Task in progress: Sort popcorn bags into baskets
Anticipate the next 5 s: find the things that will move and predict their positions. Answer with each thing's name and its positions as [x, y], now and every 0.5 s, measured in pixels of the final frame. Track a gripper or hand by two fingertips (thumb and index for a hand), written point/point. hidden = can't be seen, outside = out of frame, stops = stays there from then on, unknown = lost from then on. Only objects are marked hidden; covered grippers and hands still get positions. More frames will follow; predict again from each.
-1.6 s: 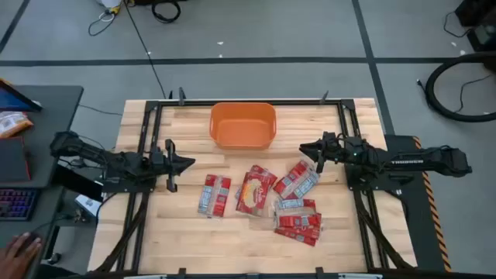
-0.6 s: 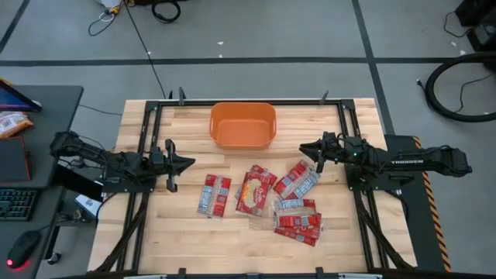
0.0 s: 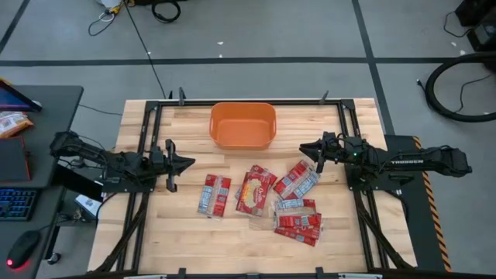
red popcorn bag: [253, 194] [253, 194] [253, 194] [253, 194] [253, 194] [253, 194] [253, 193] [253, 193] [252, 193] [247, 138] [247, 120]
robot's left gripper: [195, 160]/[196, 161] [189, 153]/[189, 154] [202, 167]/[202, 168] [231, 189]/[231, 194] [246, 203]/[245, 213] [252, 207]/[249, 221] [252, 203]/[248, 215] [248, 203]/[246, 209] [248, 194]/[248, 195] [242, 139]/[242, 139] [242, 116]/[242, 117]

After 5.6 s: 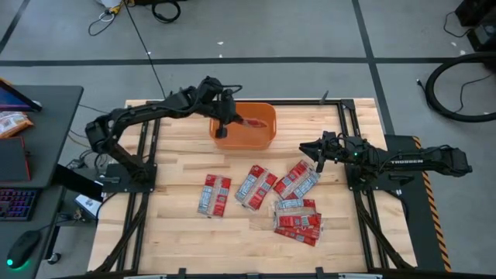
red popcorn bag: [247, 122] [247, 121] [241, 123] [236, 131] stops
red popcorn bag: [256, 188] [256, 188] [256, 188] [256, 188] [256, 188] [256, 188] [256, 188] [255, 187] [253, 185] [249, 176] [243, 155]
human hand: outside [195, 260]/[209, 271] [185, 266]/[203, 273] outside outside outside outside outside outside outside outside
robot's left gripper: [244, 119]/[244, 120] [243, 116]/[243, 117] [240, 109]/[239, 114] [226, 103]/[225, 108] [241, 122]/[240, 127] [254, 169]/[255, 175] [269, 189]/[270, 201] [265, 189]/[267, 201] [255, 191]/[255, 198] [249, 197]/[249, 198] [244, 175]/[244, 175]

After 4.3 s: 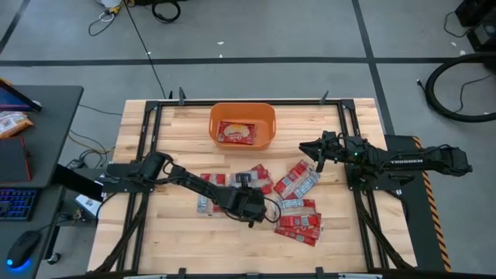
red popcorn bag: [251, 184] [245, 164] [240, 143] [237, 131] [238, 132] [238, 132] [238, 130] [237, 133] [236, 132] [238, 129] [240, 128]
robot's left gripper: [251, 194]/[251, 194] [247, 190]/[247, 190] [242, 149]/[242, 149] [244, 121]/[244, 121] [245, 131]/[245, 131] [242, 130]/[242, 131] [240, 131]/[240, 131] [241, 131]/[241, 131] [239, 129]/[239, 129] [238, 121]/[239, 123] [241, 114]/[242, 117]

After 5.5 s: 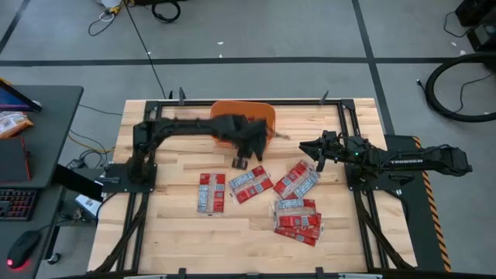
red popcorn bag: [250, 184] [250, 184] [250, 184] [250, 184] [248, 184] [240, 182] [237, 156] [240, 130] [241, 127] [236, 132] [238, 133]
robot's left gripper: [253, 150]/[252, 154] [246, 181]/[246, 186] [258, 186]/[258, 196] [256, 188]/[256, 197] [249, 190]/[249, 193] [241, 189]/[241, 190] [239, 156]/[239, 157] [240, 121]/[240, 121] [246, 126]/[246, 127] [239, 124]/[240, 126] [243, 120]/[243, 125]

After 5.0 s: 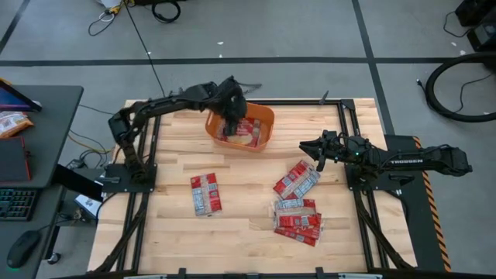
red popcorn bag: [206, 195] [206, 195] [206, 195] [206, 195] [206, 195] [206, 195] [204, 196] [208, 193] [219, 178] [224, 168] [224, 169]
robot's left gripper: [243, 120]/[243, 125] [227, 179]/[224, 184] [217, 186]/[214, 192] [221, 189]/[217, 194] [219, 188]/[214, 191] [220, 190]/[214, 192] [217, 190]/[212, 192] [215, 186]/[215, 186] [221, 174]/[221, 174] [225, 152]/[225, 152] [222, 169]/[220, 174]

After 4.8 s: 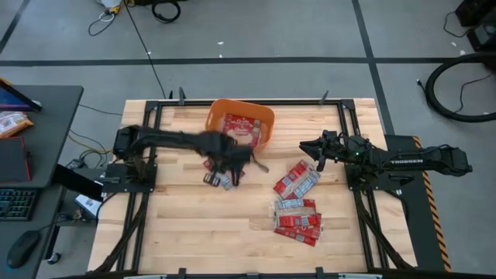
red popcorn bag: [224, 169] [224, 169] [225, 168] [225, 168] [231, 169] [237, 162] [242, 147] [239, 131] [239, 128] stops
robot's left gripper: [224, 164]/[223, 166] [213, 165]/[208, 173] [210, 162]/[205, 169] [209, 164]/[207, 167] [208, 172]/[208, 173] [226, 160]/[226, 160] [224, 147]/[224, 147] [222, 126]/[222, 126] [220, 131]/[220, 131] [223, 111]/[223, 116] [256, 132]/[255, 138]

